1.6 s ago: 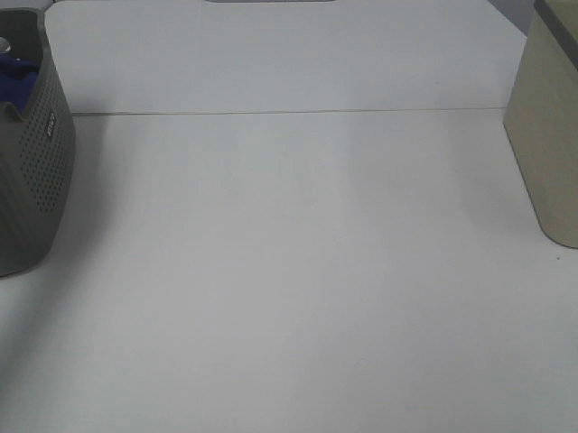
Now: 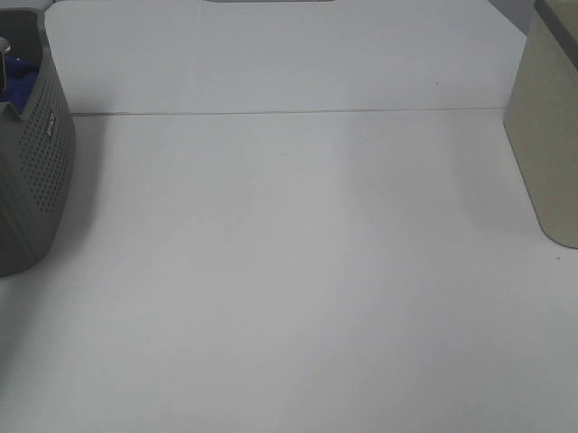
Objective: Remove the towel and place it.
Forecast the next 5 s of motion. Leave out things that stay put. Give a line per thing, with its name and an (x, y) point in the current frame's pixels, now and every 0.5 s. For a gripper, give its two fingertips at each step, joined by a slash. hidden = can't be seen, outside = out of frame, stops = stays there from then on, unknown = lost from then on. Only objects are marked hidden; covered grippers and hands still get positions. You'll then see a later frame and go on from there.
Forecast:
blue towel: (15, 81) (15, 81) (15, 81) (15, 81) (13, 81) (10, 81) (56, 76) (95, 76) (104, 77) (100, 79) (99, 79)
right gripper: outside outside outside outside outside outside (450, 99)/(497, 60) (358, 91)/(404, 53) (216, 91)/(263, 48) (126, 125)/(179, 72) (126, 137)/(155, 121)

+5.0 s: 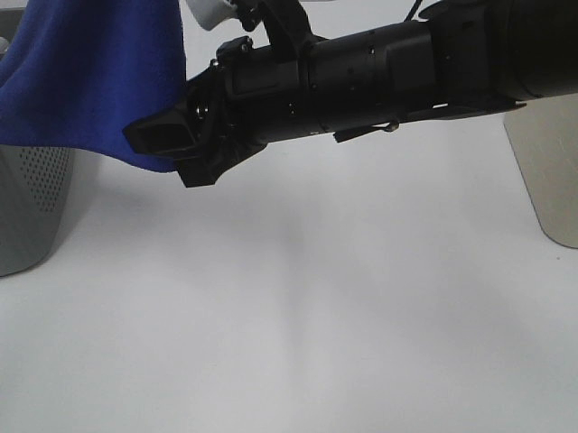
blue towel: (99, 79) (111, 78) (135, 49) (196, 51) (295, 66) (260, 66) (242, 66) (252, 66) (262, 65) (266, 65) (269, 65)
right gripper: (126, 137)/(155, 121) (170, 103)/(181, 94) outside outside outside outside outside outside outside outside outside

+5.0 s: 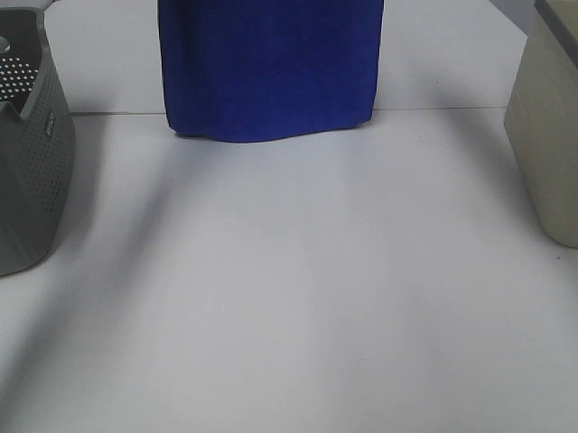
blue towel: (269, 65) (290, 74) (286, 74) (274, 76) (252, 84) (267, 108) (276, 214) (275, 283) (273, 308) stops
left gripper: outside outside outside outside outside (13, 14)/(4, 23) (38, 174)/(27, 190) (36, 351)/(24, 359) outside outside outside
right gripper: outside outside outside outside outside (466, 32)/(477, 49) (470, 180)/(482, 199) (481, 337)/(495, 358) (494, 411)/(508, 428) (505, 421)/(520, 430) (517, 431)/(531, 431)

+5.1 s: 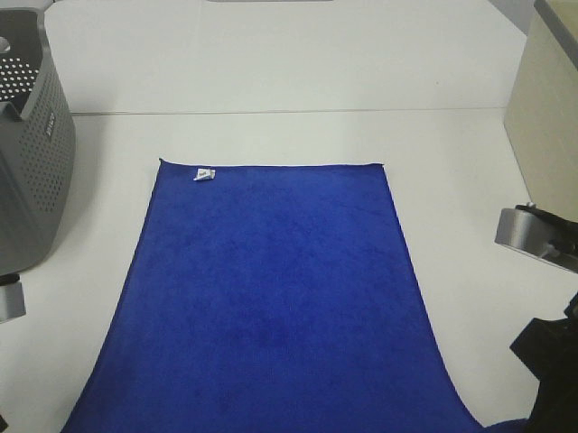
left gripper: outside outside outside (69, 328)/(7, 326) (92, 166)/(29, 169) (121, 117)/(65, 123) (162, 127)/(115, 136) (181, 145)/(138, 156) (164, 158)/(121, 168) (161, 177)/(119, 189) (175, 182)/(136, 197)
right gripper: (518, 431)/(533, 431) outside outside (501, 324)/(570, 327) (483, 117)/(549, 146) (462, 81)/(520, 114) (444, 113)/(497, 144) (425, 140)/(473, 167) (406, 152)/(450, 175) (397, 163)/(438, 184) (388, 177)/(428, 196)

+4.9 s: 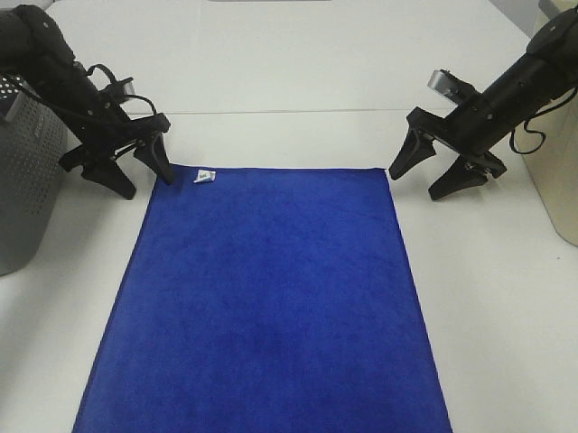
blue towel: (266, 310) (268, 311) (269, 312) (270, 312) (277, 311) (283, 302) (287, 286) (284, 279) (282, 283) stops
left gripper: (171, 182)/(131, 198) (186, 183)/(149, 195) (201, 184)/(167, 193) (216, 185)/(185, 191) (212, 185)/(197, 189) (210, 160)/(205, 164) (211, 113)/(207, 119) (214, 88)/(208, 95) (217, 92)/(211, 99) (219, 94)/(212, 102) (222, 93)/(213, 105)
right gripper: (393, 177)/(433, 197) (376, 178)/(415, 195) (358, 180)/(397, 192) (343, 181)/(380, 190) (357, 178)/(372, 184) (367, 151)/(372, 157) (370, 104)/(377, 114) (367, 84)/(374, 92) (360, 94)/(368, 100) (355, 103)/(363, 110) (353, 105)/(364, 114)

